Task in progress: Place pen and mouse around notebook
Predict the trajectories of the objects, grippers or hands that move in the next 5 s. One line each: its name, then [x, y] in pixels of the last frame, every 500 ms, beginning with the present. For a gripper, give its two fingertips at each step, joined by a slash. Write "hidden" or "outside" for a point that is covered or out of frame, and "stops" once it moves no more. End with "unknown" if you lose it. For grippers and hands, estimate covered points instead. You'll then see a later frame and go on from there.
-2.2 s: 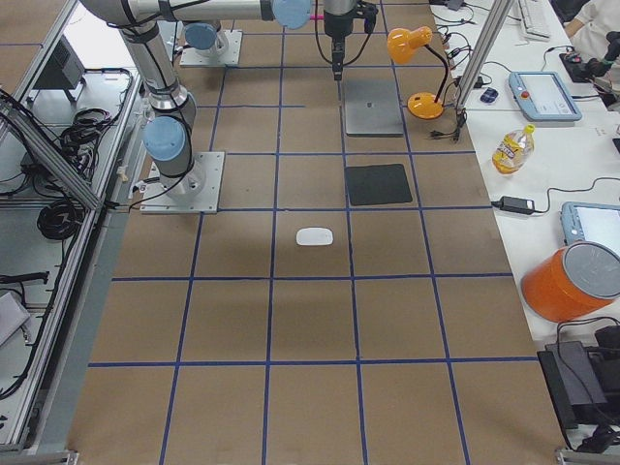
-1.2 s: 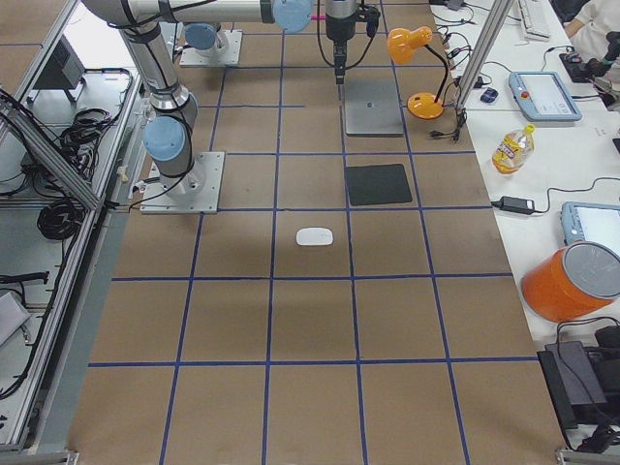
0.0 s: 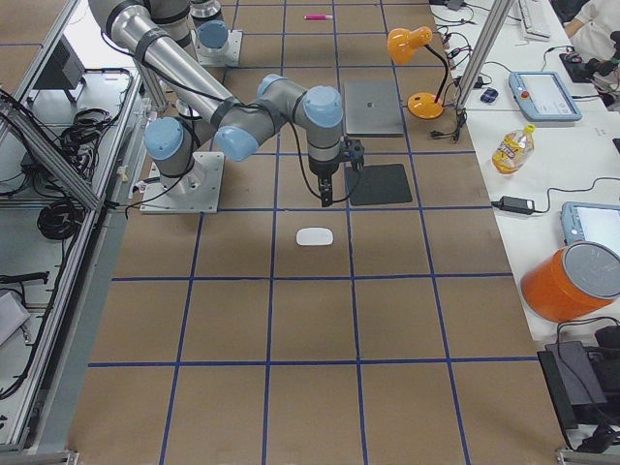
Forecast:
white computer mouse: [314, 236] [314, 236] [314, 236] [316, 234] [325, 227] [342, 209] [376, 175] stops
right gripper: [326, 206]/[326, 195] [323, 222]/[323, 209] [319, 238]/[319, 223] [318, 246]/[318, 231] [326, 237]/[326, 223] [344, 219]/[344, 206] [380, 183]/[379, 171] [384, 181]/[383, 170] [383, 169]/[383, 158] [380, 157]/[382, 145] [378, 144]/[382, 133]
left gripper: outside outside outside [321, 7]/[321, 2] [320, 15]/[320, 9] [320, 20]/[320, 14] [320, 19]/[320, 15] [321, 18]/[321, 13] [324, 24]/[327, 21] [327, 30]/[332, 30] [330, 37]/[338, 39]

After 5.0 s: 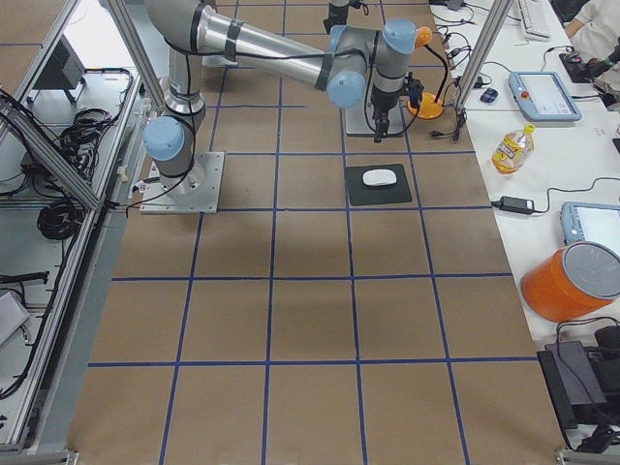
pink pen: hidden [328, 78] [326, 88] [324, 98] [324, 104] stops
right gripper: [378, 142]/[382, 132] [349, 90]/[351, 81] [338, 74]/[339, 66] stops
left gripper: [330, 38]/[338, 40] [327, 65]/[334, 67] [323, 86]/[330, 87] [320, 95]/[330, 96] [318, 98]/[334, 99] [323, 81]/[342, 84] [333, 54]/[352, 57] outside outside outside outside

